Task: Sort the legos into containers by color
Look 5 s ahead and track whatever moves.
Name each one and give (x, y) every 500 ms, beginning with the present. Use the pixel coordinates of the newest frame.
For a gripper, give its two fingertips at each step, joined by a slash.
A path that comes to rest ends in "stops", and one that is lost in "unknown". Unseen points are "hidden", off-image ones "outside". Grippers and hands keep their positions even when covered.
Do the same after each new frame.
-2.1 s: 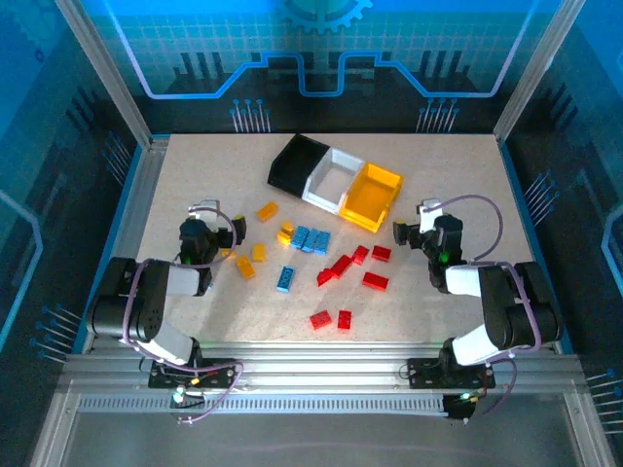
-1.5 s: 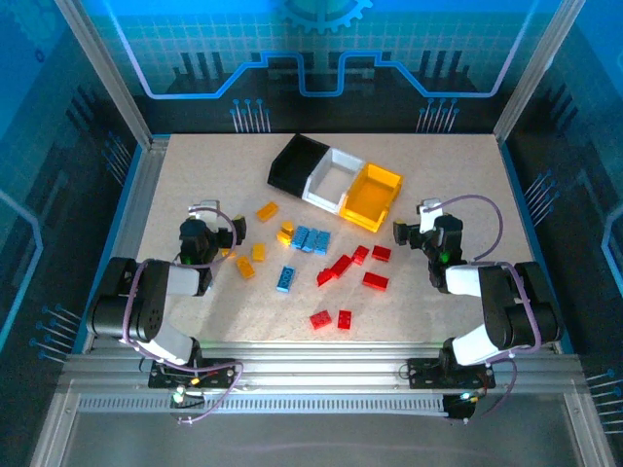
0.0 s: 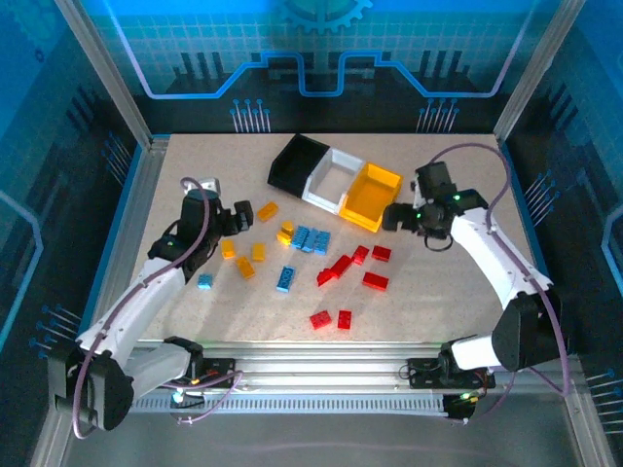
long red lego brick: (375, 281) (375, 281) (375, 281) (374, 280) (373, 279) (373, 277) (378, 273) (383, 269) (385, 261) (376, 233) (367, 205)
robot's left gripper: (207, 213)/(242, 206) (225, 251)/(257, 241) (226, 258)/(258, 247) (222, 261)/(254, 249) (222, 262)/(255, 250) (223, 262)/(255, 250) (221, 264)/(253, 251) (222, 265)/(254, 252) (227, 261)/(259, 248) (230, 264)/(261, 251) (228, 266)/(259, 253)
robot's right gripper: (390, 223)/(423, 229) (367, 280)/(402, 289) (362, 277)/(393, 285) (359, 273)/(387, 281) (361, 270)/(390, 279) (360, 270)/(390, 279) (362, 271)/(387, 279) (368, 274)/(388, 281) (377, 243)/(398, 252) (367, 190)/(386, 198) (359, 189)/(383, 199)

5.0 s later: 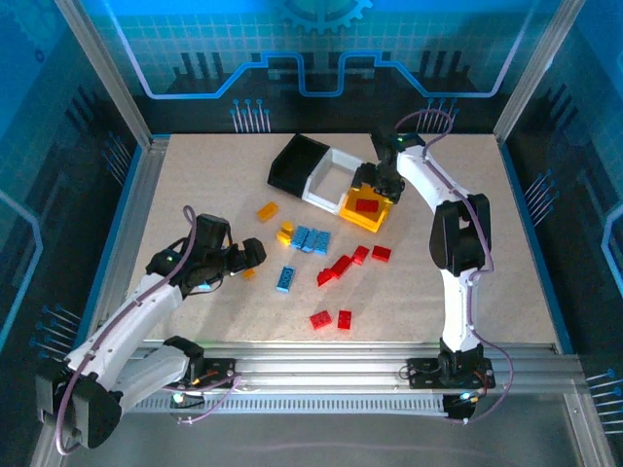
red lego brick: (345, 319) (345, 319) (345, 319) (345, 319) (345, 319) (346, 319) (351, 304) (360, 250) (366, 235) (372, 220) (374, 214)
robot's left gripper: (228, 266)/(259, 253) (239, 259)/(269, 246) (246, 253)/(276, 242) (241, 263)/(272, 253) (240, 268)/(271, 258) (241, 269)/(272, 259) (244, 269)/(275, 260) (248, 266)/(278, 257) (243, 265)/(273, 255) (237, 263)/(267, 250) (238, 265)/(267, 251)
robot's right gripper: (359, 189)/(383, 199) (370, 198)/(398, 207) (365, 259)/(394, 264) (344, 303)/(370, 302) (337, 321)/(360, 317) (335, 320)/(355, 317) (345, 313)/(358, 311) (355, 226)/(367, 228) (363, 193)/(374, 195) (364, 190)/(381, 194) (370, 198)/(395, 204)

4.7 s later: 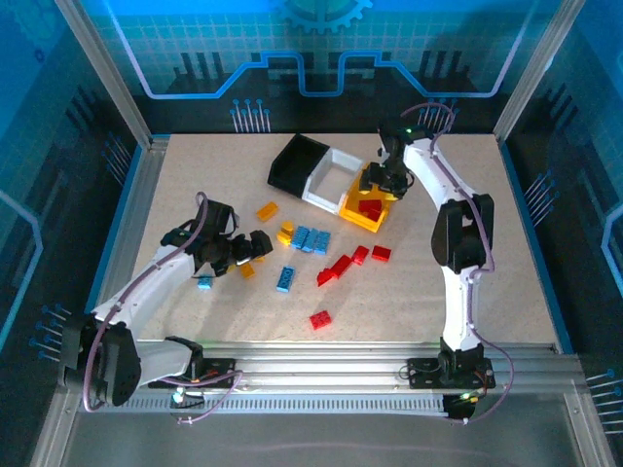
red lego brick: (381, 253) (381, 253) (381, 253) (381, 252) (383, 254) (386, 257) (388, 253) (390, 245) (383, 211) (374, 193) hidden
robot's left gripper: (238, 263)/(267, 249) (239, 269)/(267, 254) (240, 268)/(268, 252) (241, 266)/(269, 251) (243, 261)/(271, 247) (243, 261)/(271, 247) (242, 266)/(270, 251) (241, 267)/(269, 252) (244, 265)/(271, 249) (238, 269)/(266, 253) (201, 285)/(232, 266)
robot's right gripper: (365, 192)/(385, 197) (371, 219)/(399, 226) (372, 242)/(397, 249) (370, 245)/(391, 251) (371, 248)/(390, 253) (375, 251)/(392, 256) (379, 256)/(399, 261) (382, 256)/(398, 260) (378, 201)/(394, 205) (363, 191)/(380, 196) (363, 196)/(384, 203)

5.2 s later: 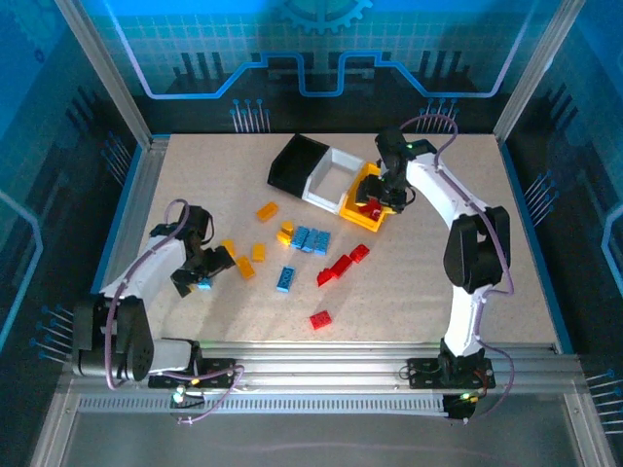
small blue lego brick: (204, 281) (206, 282) (207, 282) (209, 280) (210, 278) hidden hidden hidden hidden (349, 177) (349, 177)
robot's left gripper: (194, 288)/(225, 269) (196, 288)/(223, 274) (202, 289)/(224, 278) (201, 288)/(223, 277) (206, 285)/(218, 280) (213, 277)/(224, 271) (250, 233)/(261, 228) (320, 182)/(329, 177) (337, 188)/(352, 180) (308, 210)/(326, 206) (274, 277)/(293, 280)
robot's right gripper: (361, 204)/(383, 210) (363, 212)/(385, 218) (363, 216)/(384, 223) (357, 220)/(376, 225) (361, 223)/(378, 228) (361, 224)/(379, 228) (380, 231)/(397, 236) (386, 242)/(404, 247) (392, 243)/(411, 249) (384, 250)/(403, 256) (382, 263)/(401, 269)

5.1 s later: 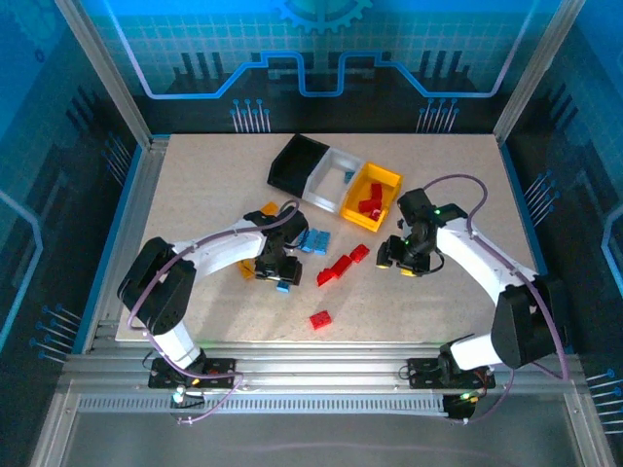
long blue lego brick: (285, 279) (286, 280) (298, 247) (314, 208) (334, 184) (335, 182) (334, 180) (334, 180) (334, 180) hidden hidden
robot's left gripper: (273, 279)/(292, 282) (278, 281)/(293, 284) (285, 276)/(294, 278) (314, 204)/(323, 204) (326, 189)/(336, 189) (323, 182)/(338, 181) (310, 196)/(326, 196) (245, 231)/(263, 228) (236, 240)/(255, 236) (232, 245)/(251, 241) (227, 248)/(246, 244)
robot's right gripper: (382, 265)/(401, 271) (383, 267)/(402, 273) (383, 264)/(402, 270) (384, 264)/(403, 270) (387, 272)/(407, 278) (390, 276)/(411, 280) (382, 274)/(403, 280) (347, 282)/(368, 283) (332, 267)/(353, 268) (316, 243)/(336, 243) (318, 243)/(338, 244)

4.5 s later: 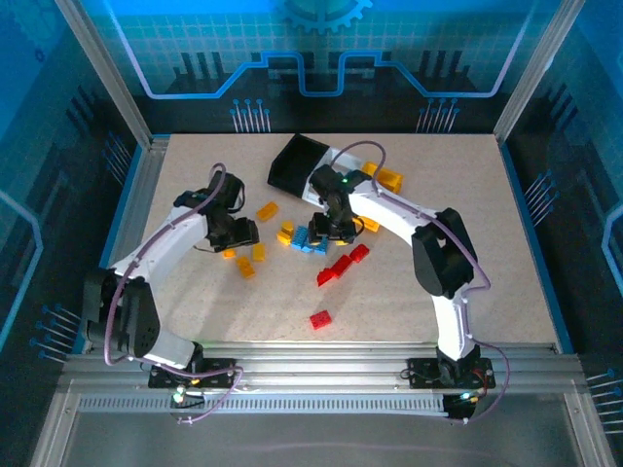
long blue lego brick: (321, 242) (321, 243) (320, 242) (323, 240) (328, 237) (329, 207) (331, 177) (332, 188) stops
robot's left gripper: (232, 244)/(252, 241) (227, 248)/(246, 244) (225, 247)/(244, 243) (224, 250)/(243, 246) (226, 253)/(245, 249) (228, 254)/(247, 249) (223, 254)/(242, 249) (219, 258)/(239, 253) (221, 256)/(241, 249) (217, 258)/(242, 250) (216, 269)/(240, 260)
robot's right gripper: (316, 243)/(336, 243) (318, 243)/(338, 244) (315, 244)/(336, 245) (315, 244)/(334, 244) (322, 245)/(332, 245) (320, 222)/(327, 222) (326, 168)/(333, 170) (325, 176)/(337, 181) (325, 178)/(341, 185) (331, 186)/(352, 192) (337, 242)/(359, 245)

